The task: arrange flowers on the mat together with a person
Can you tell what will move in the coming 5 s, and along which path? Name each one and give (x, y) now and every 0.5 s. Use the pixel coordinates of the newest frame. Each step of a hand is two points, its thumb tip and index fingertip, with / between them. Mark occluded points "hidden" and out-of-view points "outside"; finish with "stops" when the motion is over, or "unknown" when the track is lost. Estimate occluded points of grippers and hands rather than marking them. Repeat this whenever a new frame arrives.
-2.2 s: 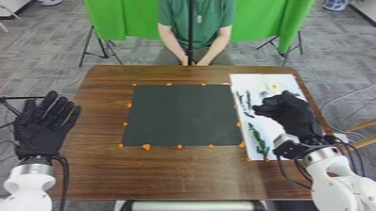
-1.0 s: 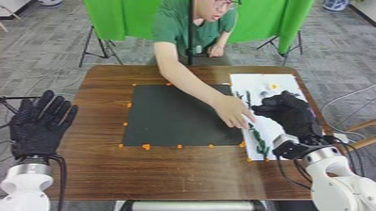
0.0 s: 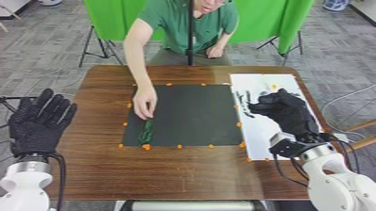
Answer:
olive branched sprig with buds: hidden hidden hidden hidden hidden (305, 138) (305, 138) (304, 139) (283, 133) (246, 120) (204, 114)
left robot hand: (25, 99)/(48, 90) (24, 99)/(47, 90) (21, 99)/(44, 90) (19, 100)/(43, 91) (19, 101)/(42, 92) (18, 102)/(42, 93) (20, 103)/(43, 94) (22, 103)/(45, 94) (26, 103)/(49, 94) (30, 102)/(53, 93) (38, 101)/(60, 92)
right robot hand: (251, 111)/(248, 105) (252, 111)/(249, 105) (253, 111)/(250, 105) (266, 114)/(270, 107) (287, 120)/(302, 108) (308, 126)/(334, 110) (312, 134)/(336, 117) (310, 140)/(327, 124) (290, 134)/(299, 120) (255, 122)/(262, 108) (212, 115)/(217, 99)
human hand on the left: (151, 114)/(148, 118) (154, 117)/(146, 125) (141, 80)/(133, 88) (144, 56)/(139, 61) (163, 59)/(160, 63) (183, 62)/(181, 66) (187, 63)/(186, 66) stops
human hand on the right: (207, 52)/(209, 57) (207, 52)/(208, 57) (208, 52)/(209, 57) (206, 54)/(206, 58) (200, 58)/(201, 62) (194, 62)/(196, 66) stops

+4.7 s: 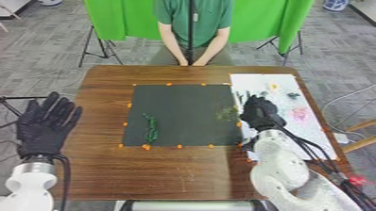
olive branched sprig with buds: (231, 114) (186, 114) (174, 123) (172, 128) stops
left robot hand: (32, 102)/(55, 93) (41, 100)/(63, 92) (45, 99)/(66, 91) (44, 99)/(65, 91) (41, 102)/(62, 94) (41, 102)/(62, 94) (41, 102)/(62, 94) (45, 102)/(66, 94) (43, 104)/(64, 97) (43, 105)/(64, 98) (46, 106)/(67, 98)
right robot hand: (241, 117)/(247, 103) (192, 114)/(198, 97) (181, 122)/(186, 107) (176, 127)/(185, 109) (184, 134)/(195, 115) (184, 144)/(190, 124) (183, 148)/(187, 127) (179, 150)/(180, 129) (191, 139)/(197, 115) (225, 104)/(242, 84) (245, 80)/(270, 62)
human hand on the left: (187, 63)/(186, 66) (187, 63)/(186, 66) (187, 63)/(186, 66) (187, 63)/(186, 66) (187, 63)/(186, 66) (187, 63)/(186, 66) (187, 63)/(186, 66) (187, 63)/(186, 66) (187, 63)/(186, 66) (187, 61)/(185, 65) (162, 55)/(162, 60)

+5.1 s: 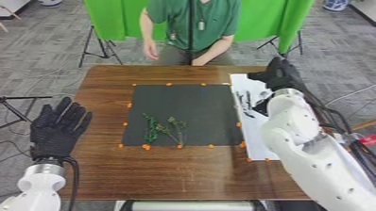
dark green forked stem: (246, 104) (246, 104) (241, 107) (216, 121) (207, 127) stops
left robot hand: (47, 106)/(68, 98) (29, 79)/(54, 71) (13, 60)/(41, 51) (4, 69)/(31, 55) (0, 73)/(22, 56) (0, 72)/(23, 56) (2, 67)/(30, 55) (1, 68)/(30, 57) (0, 73)/(28, 60) (2, 74)/(31, 62) (5, 74)/(35, 63)
right robot hand: (248, 76)/(274, 59) (290, 69)/(308, 46) (318, 64)/(329, 38) (290, 70)/(302, 46) (274, 66)/(288, 40) (267, 63)/(278, 38) (257, 66)/(252, 50) (251, 59)/(255, 30) (304, 96)/(308, 71) (297, 102)/(298, 79) (274, 106)/(273, 87)
human hand on the left: (156, 53)/(156, 59) (205, 82)/(207, 87) (240, 108)/(242, 112) (216, 122)/(215, 127) (196, 110)/(195, 116) (178, 76)/(177, 82) (186, 65)/(184, 69) stops

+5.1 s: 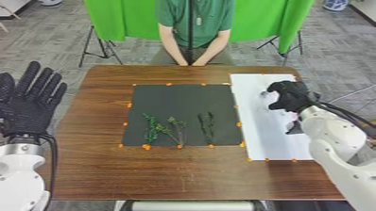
white flower: (266, 111) (265, 111) (260, 109) (236, 101) (164, 99) (134, 120) (132, 123) (132, 127) (134, 128) (136, 128) (137, 128)
left robot hand: (6, 74)/(35, 63) (6, 74)/(35, 63) (6, 75)/(35, 64) (6, 80)/(35, 68) (23, 91)/(49, 81) (33, 90)/(58, 81) (37, 88)/(62, 79) (34, 89)/(58, 81) (30, 91)/(55, 82) (26, 91)/(51, 82) (19, 91)/(46, 81)
right robot hand: (270, 107)/(268, 89) (266, 111)/(263, 100) (259, 111)/(255, 106) (237, 102)/(232, 96) (167, 102)/(161, 94) (135, 120)/(124, 112) (133, 123)/(122, 114) (134, 125)/(125, 118) (138, 125)/(128, 116) (147, 104)/(144, 92) (174, 74)/(180, 61)

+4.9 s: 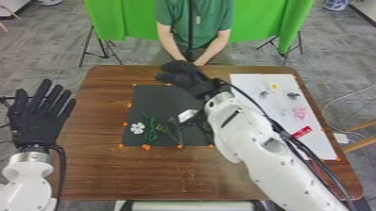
small pale blue flower: (283, 112) hidden (283, 112) (283, 112) (283, 112) hidden (153, 100) (151, 105) (149, 108) stops
left robot hand: (21, 91)/(47, 81) (12, 91)/(40, 81) (2, 88)/(28, 77) (0, 84)/(21, 69) (0, 82)/(16, 67) (0, 84)/(17, 69) (0, 88)/(25, 73) (3, 80)/(31, 69) (4, 80)/(34, 69) (3, 84)/(33, 72) (7, 87)/(36, 75)
right robot hand: (156, 77)/(163, 67) (247, 65)/(251, 40) (328, 43)/(295, 40) (329, 50)/(297, 47) (318, 56)/(288, 52) (312, 51)/(283, 49) (333, 64)/(300, 59) (333, 65)/(300, 60) (330, 70)/(298, 66) (312, 89)/(297, 75) (294, 109)/(297, 87)
human hand on the left: (187, 63)/(186, 66) (187, 60)/(186, 65) (180, 56)/(178, 61) (153, 58)/(152, 63) (270, 100)/(271, 106) (280, 108)/(281, 114) (153, 94)/(154, 101) (153, 102)/(149, 108) (166, 81)/(162, 87) (184, 59)/(182, 64) (187, 61)/(186, 66)
human hand on the right: (193, 63)/(195, 66) (193, 60)/(194, 65) (214, 42)/(216, 47) (215, 44)/(216, 49) (215, 46)/(216, 50) (214, 47)/(215, 52) (214, 47)/(215, 52) (213, 46)/(214, 51) (208, 51)/(209, 56) (198, 59)/(199, 63) (193, 63)/(195, 66)

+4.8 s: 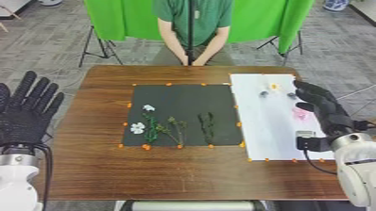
pink flower: (300, 113) (300, 113) (299, 113) (289, 114) (242, 115) (195, 116) (165, 121) (166, 124) stops
left robot hand: (2, 84)/(32, 73) (14, 90)/(43, 78) (19, 89)/(47, 77) (23, 89)/(51, 78) (29, 93)/(56, 82) (34, 96)/(60, 86) (37, 98)/(63, 89) (35, 99)/(61, 90) (31, 100)/(57, 90) (29, 100)/(55, 89) (26, 100)/(53, 89)
right robot hand: (297, 105)/(295, 83) (290, 115)/(300, 93) (293, 117)/(298, 101) (287, 120)/(288, 108) (243, 119)/(240, 108) (198, 119)/(192, 108) (169, 122)/(162, 110) (170, 125)/(162, 110) (172, 114)/(168, 97) (218, 101)/(207, 87) (274, 88)/(254, 78)
human hand on the left: (187, 61)/(186, 66) (187, 61)/(186, 66) (187, 61)/(186, 66) (187, 61)/(186, 66) (187, 61)/(186, 66) (187, 61)/(186, 66) (187, 61)/(186, 66) (187, 61)/(186, 66) (187, 61)/(186, 66) (176, 59)/(175, 64) (162, 57)/(161, 62)
human hand on the right: (193, 63)/(194, 66) (193, 63)/(195, 66) (193, 63)/(195, 66) (193, 63)/(195, 66) (193, 63)/(195, 66) (193, 63)/(195, 66) (193, 63)/(195, 66) (193, 63)/(195, 66) (193, 63)/(195, 66) (199, 58)/(201, 61) (207, 51)/(208, 55)

